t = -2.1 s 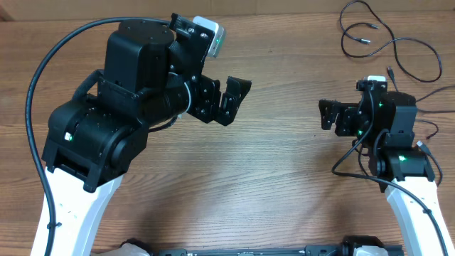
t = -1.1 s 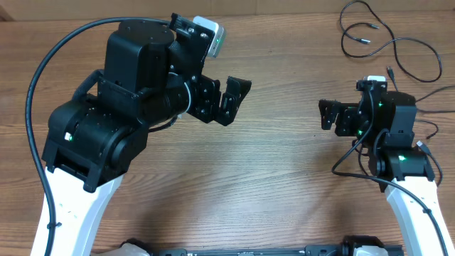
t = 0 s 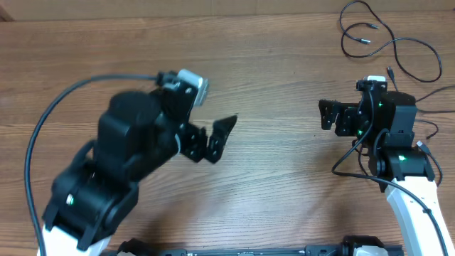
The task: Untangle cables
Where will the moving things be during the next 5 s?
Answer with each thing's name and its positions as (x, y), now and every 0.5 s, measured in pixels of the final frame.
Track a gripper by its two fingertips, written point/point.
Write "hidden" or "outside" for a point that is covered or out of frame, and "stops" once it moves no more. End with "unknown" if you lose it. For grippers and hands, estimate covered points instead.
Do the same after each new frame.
robot's left gripper: (192, 97)/(234, 119) (175, 126)/(214, 147) (173, 133)/(211, 156) (166, 139)/(203, 161) (162, 142)/(199, 161) (153, 149)/(189, 158) stops

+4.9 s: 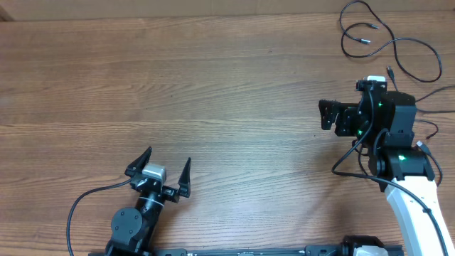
robot's right gripper: (321, 104)/(356, 104) (321, 106)/(356, 105) (320, 107)/(355, 107) (324, 106)/(360, 105) (323, 128)/(360, 125) (323, 130)/(360, 125) (314, 146)/(349, 140) (319, 146)/(356, 140) stops

